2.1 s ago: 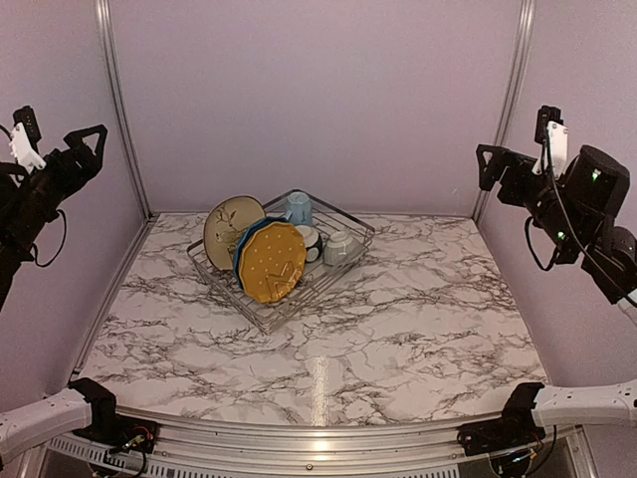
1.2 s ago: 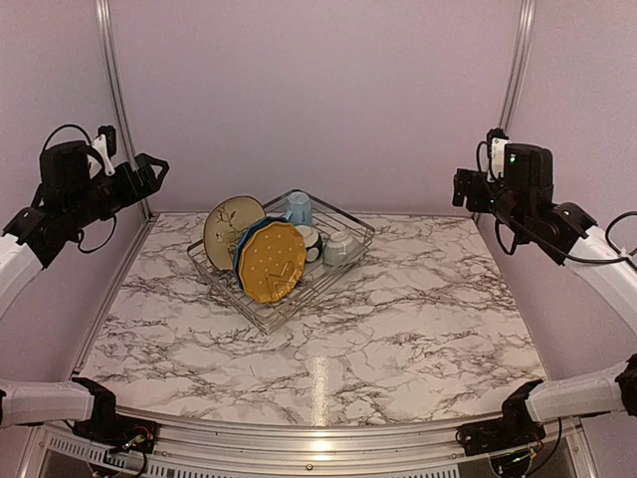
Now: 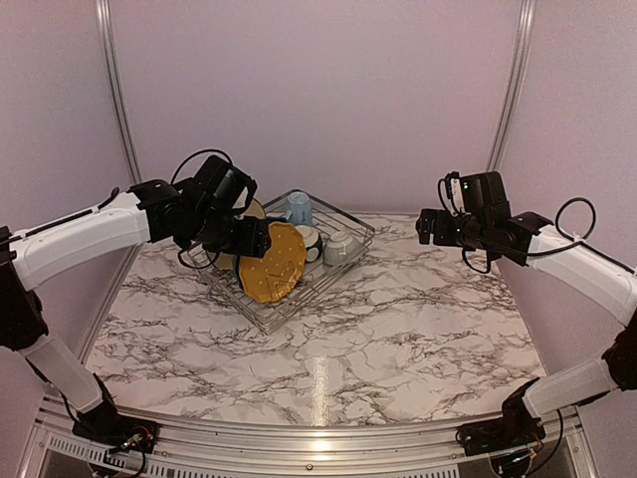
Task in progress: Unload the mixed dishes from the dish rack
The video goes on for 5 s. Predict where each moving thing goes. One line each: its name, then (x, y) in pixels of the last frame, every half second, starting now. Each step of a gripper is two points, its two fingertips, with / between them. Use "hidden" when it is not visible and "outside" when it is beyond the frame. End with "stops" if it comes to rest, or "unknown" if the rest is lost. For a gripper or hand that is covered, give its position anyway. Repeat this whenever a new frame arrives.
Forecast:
yellow polka-dot plate: (272, 262) (272, 262) (272, 262) (272, 262) (272, 262) (272, 262) (270, 262) (267, 263) (265, 258) (265, 250) (264, 243)
robot's left gripper: (239, 241)/(269, 244) (244, 234)/(268, 242) (249, 237)/(265, 246) (247, 238)/(261, 247) (248, 238)/(258, 245) (253, 233)/(255, 234) (253, 232)/(255, 233) (256, 234)/(257, 235) (251, 225)/(253, 226) (250, 215)/(252, 216) (245, 209)/(247, 211)
robot's right gripper: (418, 225)/(455, 228) (419, 228)/(456, 231) (419, 227)/(456, 230) (418, 229)/(455, 232) (416, 235)/(453, 238) (416, 236)/(453, 239) (414, 235)/(450, 239) (392, 233)/(423, 241) (380, 229)/(408, 240) (352, 242)/(378, 248) (326, 228)/(350, 232)

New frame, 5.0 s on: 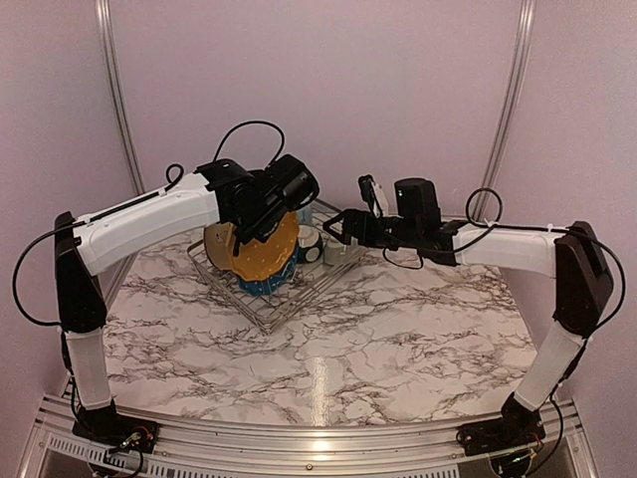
yellow polka-dot plate: (264, 242) (273, 236) (275, 233) (293, 229) (323, 224) (352, 219) (431, 224) (459, 254) (457, 264) stops
robot's left gripper: (245, 209)/(247, 210) (250, 204)/(252, 205) (244, 201)/(246, 202) (238, 206)/(247, 209) (211, 178)/(256, 181) (196, 167)/(240, 170) (190, 176)/(233, 184) (166, 171)/(211, 179) (167, 172)/(212, 180) (173, 174)/(217, 183) (178, 176)/(221, 185)
robot's right gripper: (324, 227)/(348, 231) (299, 232)/(318, 236) (302, 232)/(305, 233) (312, 239)/(313, 240) (326, 244)/(327, 245) (369, 223)/(370, 225) (459, 233)/(460, 236) (481, 268)/(482, 272) (475, 277)/(476, 280) (473, 271)/(474, 276) (475, 266)/(482, 282)

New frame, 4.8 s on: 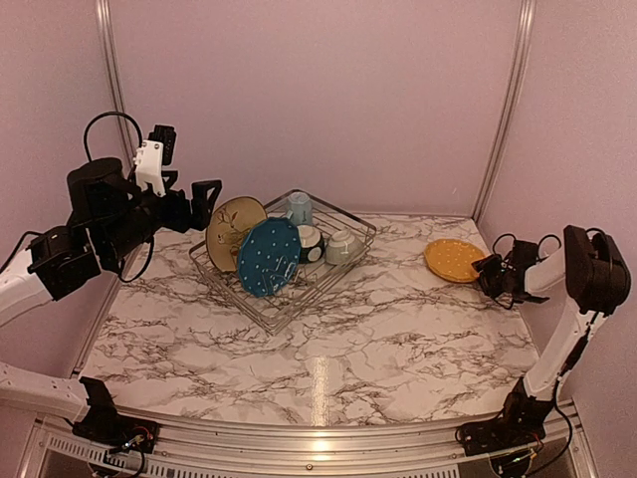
blue polka-dot plate: (269, 257) (269, 257) (269, 257) (269, 257) (269, 257) (269, 257) (269, 257) (269, 258) (268, 253) (263, 236) (257, 210)
robot's left gripper: (176, 175)/(220, 184) (190, 179)/(233, 190) (215, 201)/(256, 216) (239, 217)/(281, 227) (239, 232)/(274, 238) (239, 234)/(263, 241) (249, 234)/(259, 238) (252, 234)/(258, 238) (255, 231)/(262, 236) (250, 214)/(257, 219) (225, 186)/(233, 188)
robot's right gripper: (474, 263)/(479, 277) (482, 259)/(494, 274) (449, 262)/(476, 271) (450, 258)/(481, 268) (451, 243)/(481, 251) (448, 239)/(476, 245) (447, 239)/(476, 245) (447, 239)/(476, 245) (447, 239)/(475, 245) (446, 239)/(474, 245) (441, 239)/(467, 245)

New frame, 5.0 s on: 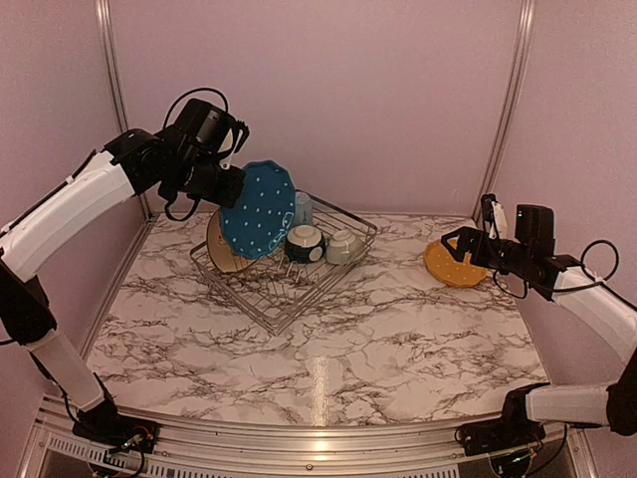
blue polka-dot plate: (257, 209) (261, 232) (277, 236) (280, 241) (281, 243) (305, 251) (375, 228) (445, 236) (462, 243) (460, 251) (456, 254)
robot's left gripper: (228, 186)/(236, 189) (222, 219)/(228, 218) (240, 229)/(244, 227) (242, 233)/(247, 230) (244, 233)/(248, 230) (232, 213)/(256, 204) (206, 187)/(237, 183) (198, 207)/(231, 209) stops
robot's right gripper: (441, 239)/(468, 246) (397, 236)/(421, 244) (319, 244)/(334, 255) (310, 250)/(317, 256) (312, 248)/(314, 250) (329, 265)/(331, 268) (401, 228)/(402, 231) (470, 250)/(472, 253) (485, 254)/(487, 257) (479, 258)/(482, 261) (478, 259)/(480, 262)

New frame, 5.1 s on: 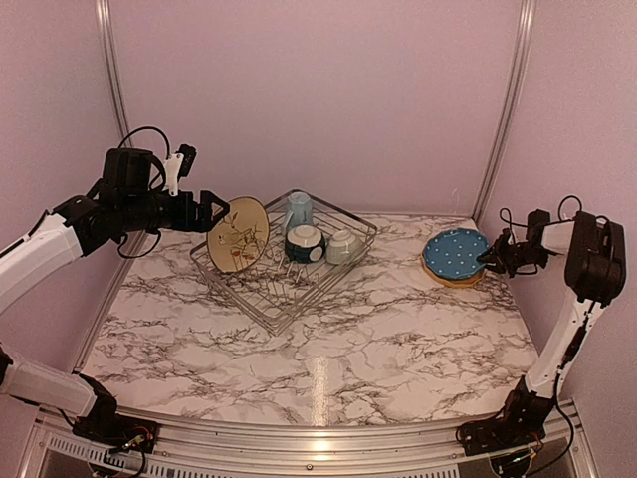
cream plate with bird pattern: (238, 234) (238, 234) (238, 234) (238, 234) (238, 234) (238, 234) (238, 234) (238, 235) (238, 237) (236, 228) (237, 203)
robot's left gripper: (196, 206)/(228, 208) (196, 207)/(229, 209) (197, 207)/(229, 209) (189, 211)/(224, 213) (198, 233)/(231, 235) (204, 228)/(226, 231) (210, 220)/(222, 222) (214, 220)/(217, 222) (214, 223)/(216, 224) (205, 214)/(207, 214) (200, 197)/(202, 197)
robot's right gripper: (478, 259)/(480, 262) (477, 260)/(485, 270) (484, 249)/(499, 261) (463, 239)/(482, 250) (467, 222)/(486, 234) (466, 223)/(484, 233) (464, 227)/(482, 237) stops

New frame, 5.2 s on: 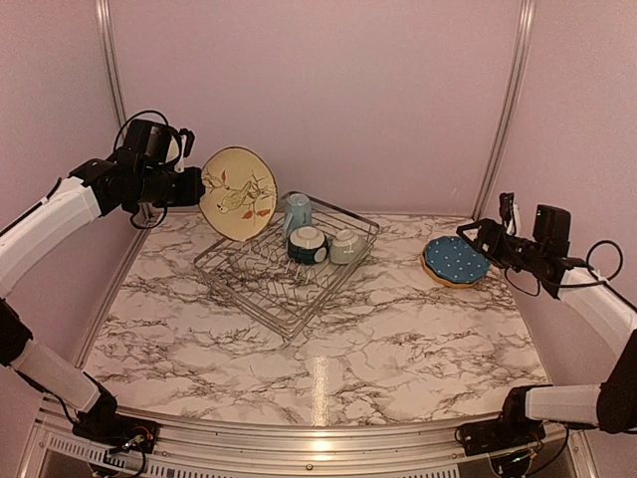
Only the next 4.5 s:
cream plate with bird pattern: (238, 194) (269, 223) (287, 234) (300, 241) (305, 250) (319, 247) (392, 239) (454, 238) (458, 243) (461, 248)
robot's left gripper: (202, 190)/(204, 190) (231, 229)/(232, 228) (246, 240)/(247, 239) (263, 253)/(264, 252) (253, 250)/(265, 240) (211, 198)/(239, 187) (164, 160)/(202, 155) (154, 188)/(195, 189) stops
robot's right gripper: (457, 230)/(472, 242) (368, 244)/(380, 256) (328, 246)/(333, 260) (328, 249)/(330, 254) (331, 261)/(332, 264) (348, 255)/(349, 258) (417, 236)/(418, 238) (474, 249)/(475, 251) (479, 256)/(480, 258) (481, 257)/(482, 259)

